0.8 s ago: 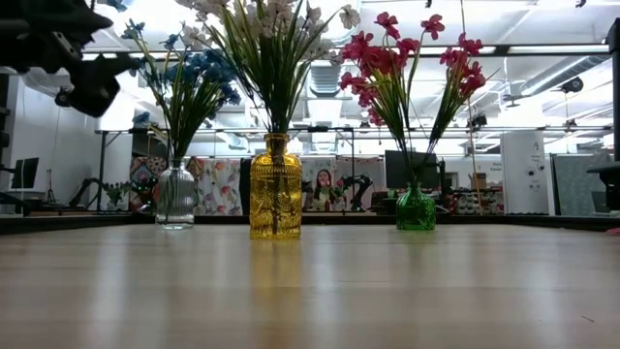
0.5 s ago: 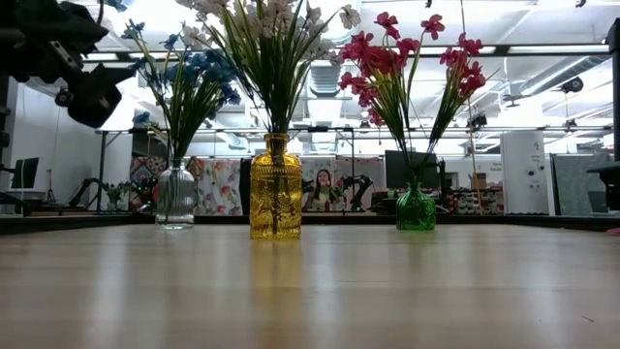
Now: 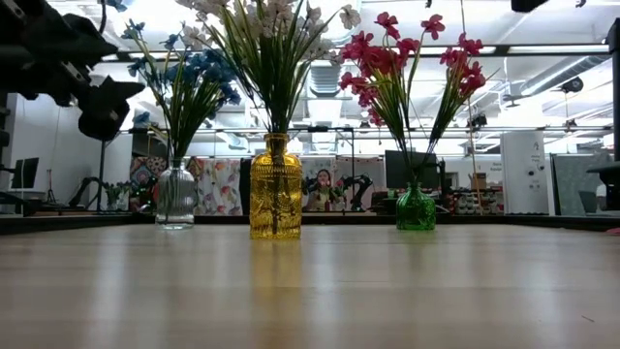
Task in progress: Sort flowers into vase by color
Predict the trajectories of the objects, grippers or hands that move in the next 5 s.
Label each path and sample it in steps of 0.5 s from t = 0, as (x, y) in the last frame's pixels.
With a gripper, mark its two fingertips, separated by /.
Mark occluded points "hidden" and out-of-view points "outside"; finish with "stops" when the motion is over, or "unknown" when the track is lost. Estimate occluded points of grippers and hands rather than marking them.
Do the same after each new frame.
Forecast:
robot's left gripper: (139, 92)/(115, 60) (134, 95)/(103, 64) (140, 94)/(109, 68) stops
robot's right gripper: outside outside outside outside outside outside/(537, 7) stops

